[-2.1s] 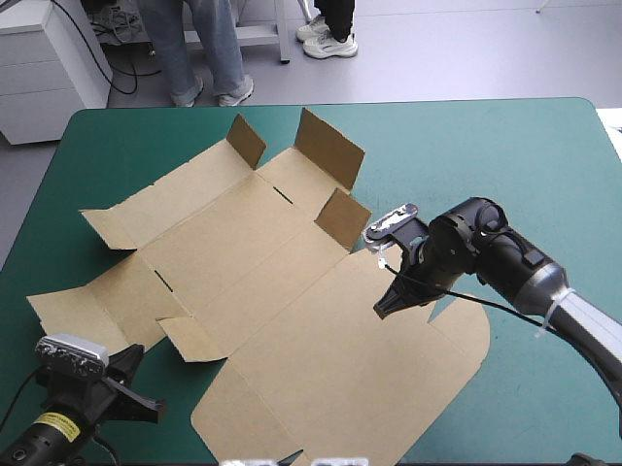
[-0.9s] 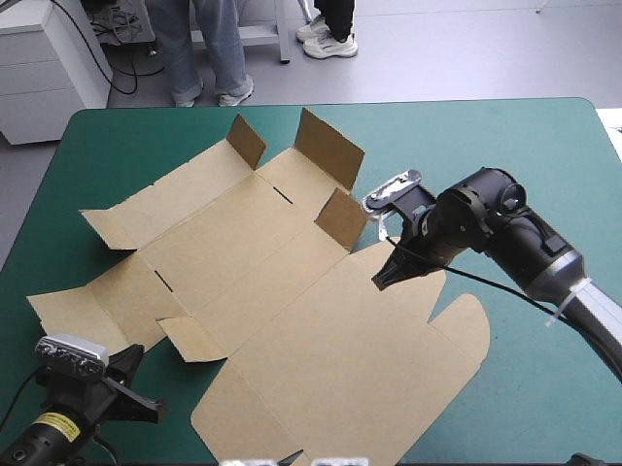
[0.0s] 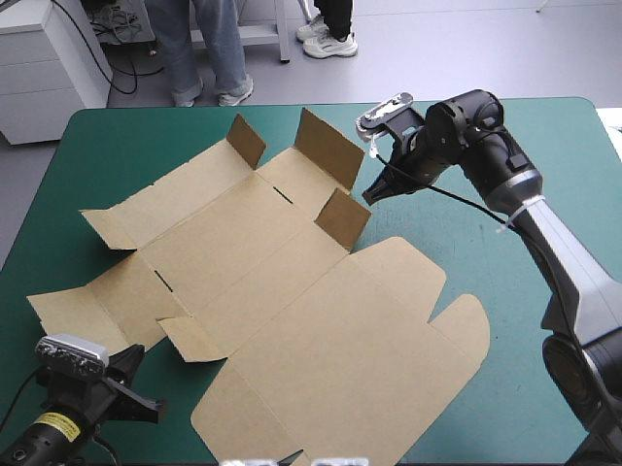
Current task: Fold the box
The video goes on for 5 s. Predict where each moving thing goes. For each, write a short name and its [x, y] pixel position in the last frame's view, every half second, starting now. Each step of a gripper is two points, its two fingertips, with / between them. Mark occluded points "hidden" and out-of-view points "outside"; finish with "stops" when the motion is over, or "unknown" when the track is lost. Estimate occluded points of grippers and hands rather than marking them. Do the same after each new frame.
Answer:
brown cardboard box: [277, 299] [277, 299] [277, 299] [277, 299] [277, 299] [278, 298] [280, 297] [281, 296] [292, 294] [311, 297] [314, 333]
right gripper: [389, 191]/[403, 182] [382, 198]/[398, 186] [355, 200]/[373, 188] [345, 208]/[363, 195] [338, 219]/[357, 204] [337, 222]/[351, 211] [337, 224]/[346, 217] [337, 225]/[341, 223] [345, 221]/[348, 218] [351, 217]/[353, 213] [316, 234]/[317, 230]

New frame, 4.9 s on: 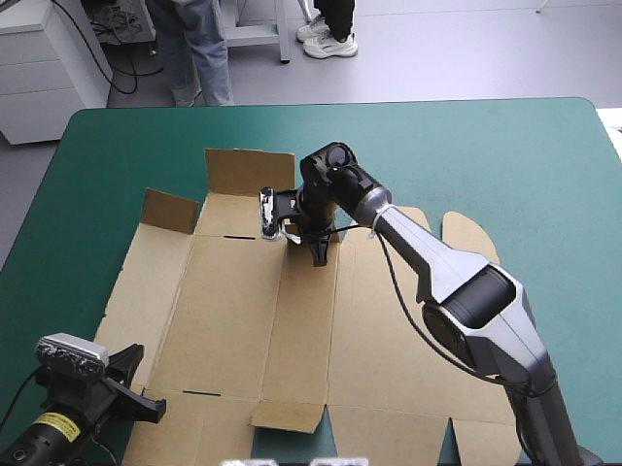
brown cardboard box: [311, 335] [325, 322] stops
left gripper: [136, 346]/[142, 348] [136, 346]/[142, 348] [136, 346]/[142, 348] [136, 346]/[142, 348] [136, 346]/[142, 348] [136, 346]/[142, 348] [136, 346]/[142, 348] [136, 346]/[142, 348] [133, 345]/[146, 348] [131, 344]/[165, 353] [138, 318]/[163, 333]
right gripper: [314, 235]/[315, 231] [324, 230]/[324, 226] [324, 233]/[326, 218] [331, 221]/[336, 202] [351, 198]/[366, 181] [393, 207]/[417, 188] [463, 292]/[491, 271] [486, 348]/[517, 334] [482, 361]/[493, 356] [480, 361]/[487, 357] [479, 362]/[486, 358]

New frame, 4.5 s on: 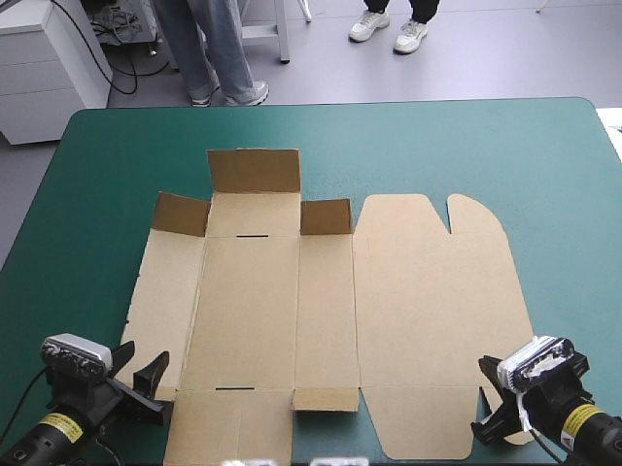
brown cardboard box: [326, 321] [326, 321] [326, 321] [326, 321] [326, 321] [326, 321] [326, 321] [328, 321] [324, 319] [309, 310] [328, 308]
left gripper: [131, 344]/[166, 353] [139, 316]/[162, 331] [147, 288]/[159, 309] [145, 277]/[151, 296] [120, 317]/[140, 317] [131, 331]/[159, 329] [160, 330]/[174, 328] [176, 327]/[183, 324] [171, 316]/[178, 313] [170, 282]/[175, 280] [226, 236]/[229, 237]

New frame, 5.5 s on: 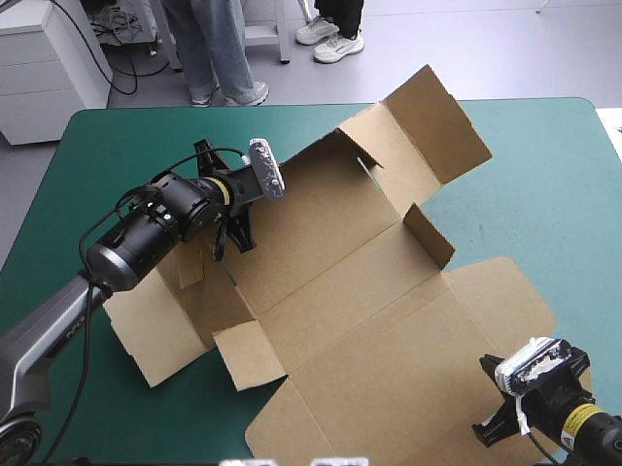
brown cardboard box: [346, 297] [331, 299] [319, 305] [317, 303] [317, 303] [317, 305] [317, 306] [317, 306] [317, 306] [305, 311] [300, 312]
left gripper: [270, 198]/[272, 201] [281, 180]/[283, 184] [288, 190]/[291, 194] [288, 188]/[291, 191] [288, 187]/[291, 190] [290, 190]/[293, 193] stops
right gripper: [480, 359]/[486, 355] [480, 359]/[486, 355] [480, 358]/[494, 350] [490, 347]/[524, 331] [500, 305]/[544, 292] [484, 232]/[531, 223] [460, 186]/[503, 179] [428, 165]/[461, 159] [424, 183]/[454, 177] [432, 225]/[456, 212] [419, 278]/[431, 250]

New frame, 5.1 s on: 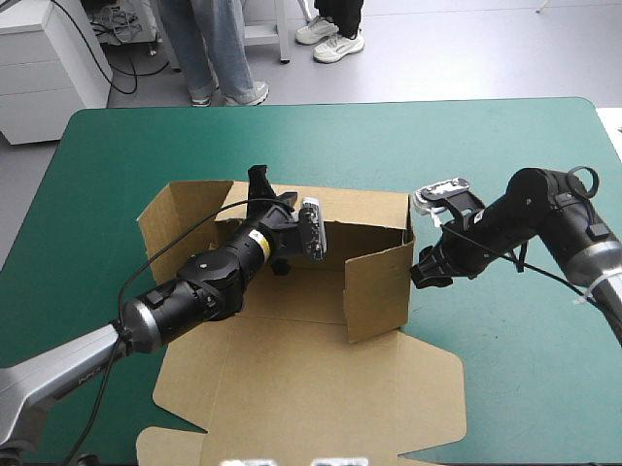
brown cardboard box: [299, 313] [299, 313] [299, 313] [299, 313] [302, 314] [313, 309] [335, 309] [363, 315] [360, 314] [356, 313] [354, 313]
left gripper: [294, 193]/[295, 196] [292, 192]/[294, 195] [290, 192]/[293, 195] [290, 191]/[293, 194] [293, 196]/[294, 203] [294, 209]/[289, 220] [277, 214]/[281, 233] [252, 214]/[272, 242] [198, 264]/[213, 283] [144, 316]/[152, 324] [118, 349]/[123, 352]
right gripper: [418, 283]/[429, 254] [403, 275]/[421, 254] [387, 266]/[413, 254] [386, 262]/[405, 256] [394, 254]/[402, 253] [397, 240]/[402, 239] [408, 227]/[414, 226] [428, 214]/[434, 213] [424, 212]/[430, 211] [420, 210]/[426, 209] [415, 200]/[426, 198]

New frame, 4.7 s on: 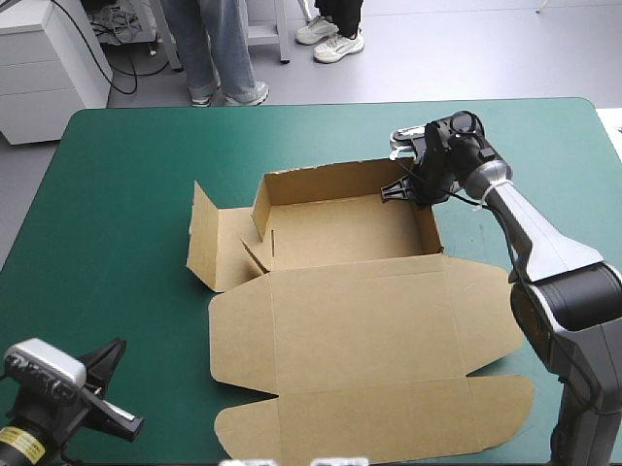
brown cardboard box: [355, 313] [353, 313] [352, 313] [352, 313] [354, 314] [368, 267] [380, 243] stops
left gripper: [120, 340]/[124, 343] [117, 356]/[122, 359] [115, 367]/[121, 370] [115, 369]/[121, 372] [115, 370]/[121, 373] [115, 370]/[121, 373] [101, 362]/[136, 376] [83, 335]/[130, 347] [64, 303]/[116, 309] [63, 277]/[120, 284] [64, 263]/[118, 269]
right gripper: [418, 209]/[424, 208] [413, 194]/[429, 191] [416, 181]/[439, 177] [420, 200]/[445, 195] [418, 234]/[431, 231] [446, 188]/[452, 187] [474, 169]/[481, 168] [480, 167]/[487, 166] stops

